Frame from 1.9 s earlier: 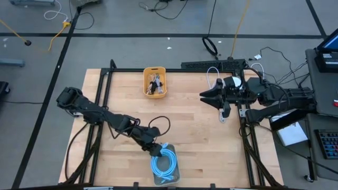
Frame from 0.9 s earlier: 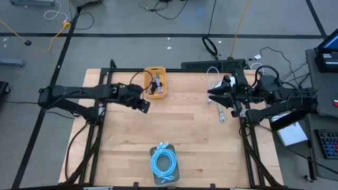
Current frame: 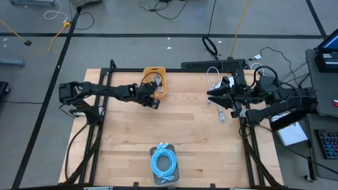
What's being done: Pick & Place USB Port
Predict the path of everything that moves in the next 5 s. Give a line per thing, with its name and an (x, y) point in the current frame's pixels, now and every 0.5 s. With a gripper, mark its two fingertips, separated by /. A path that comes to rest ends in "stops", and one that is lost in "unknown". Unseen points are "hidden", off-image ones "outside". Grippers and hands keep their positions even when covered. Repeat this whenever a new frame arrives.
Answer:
coiled blue cable: (163, 163) (163, 163) (163, 163) (163, 163) (164, 165) (165, 165) (166, 166) (167, 166) stops
robot's left gripper: (155, 105)/(155, 105) (152, 98)/(152, 98) (156, 107)/(156, 107) (158, 130)/(158, 130) (161, 140)/(161, 140) (167, 151)/(167, 151) (168, 148)/(168, 148) (168, 150)/(168, 150) (169, 148)/(169, 148) (170, 149)/(170, 149) (174, 148)/(174, 148)
robot's right gripper: (208, 97)/(207, 93) (206, 102)/(205, 98) (205, 104)/(204, 100) (203, 104)/(202, 99) (199, 105)/(198, 101) stops

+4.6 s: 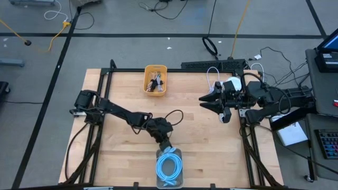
robot's left gripper: (171, 149)/(171, 149) (174, 146)/(174, 146) (173, 128)/(173, 128) (141, 130)/(141, 130) (131, 128)/(131, 128) (132, 124)/(132, 124) stops
robot's right gripper: (200, 104)/(199, 99) (200, 105)/(199, 101) (200, 106)/(199, 102) (200, 105)/(200, 100) (199, 103)/(199, 98) (212, 111)/(212, 108) (224, 108)/(224, 108) (221, 112)/(221, 112) (212, 118)/(212, 118) stops

